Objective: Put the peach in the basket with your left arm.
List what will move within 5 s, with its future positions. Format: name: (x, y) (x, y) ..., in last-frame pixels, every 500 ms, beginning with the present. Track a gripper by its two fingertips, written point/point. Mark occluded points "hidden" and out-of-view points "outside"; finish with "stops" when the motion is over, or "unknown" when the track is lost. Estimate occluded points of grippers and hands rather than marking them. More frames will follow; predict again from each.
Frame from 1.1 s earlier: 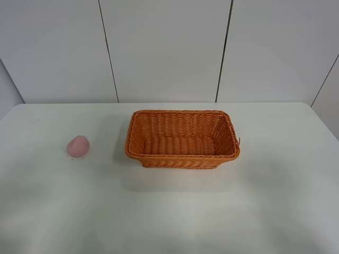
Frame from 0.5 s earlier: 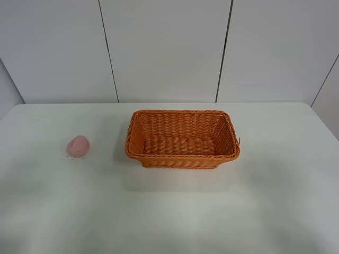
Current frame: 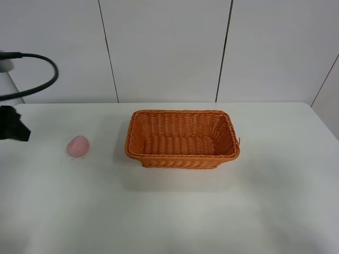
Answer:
pink peach: (78, 147) (78, 147) (78, 147) (71, 125) (99, 103) (150, 119) (168, 138) (168, 142) stops
black gripper: (0, 142)/(28, 141) (49, 133)/(76, 132) (65, 146)/(88, 147) (62, 127)/(78, 130) (93, 101)/(103, 107) (144, 117)/(155, 124) (156, 123)/(174, 132) (131, 104)/(155, 113) (81, 101)/(105, 104) (59, 112)/(85, 113) (27, 157)/(52, 157)

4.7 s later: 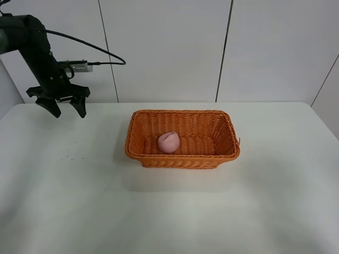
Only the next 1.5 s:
black gripper: (57, 117)/(83, 117) (10, 180)/(34, 180) outside outside

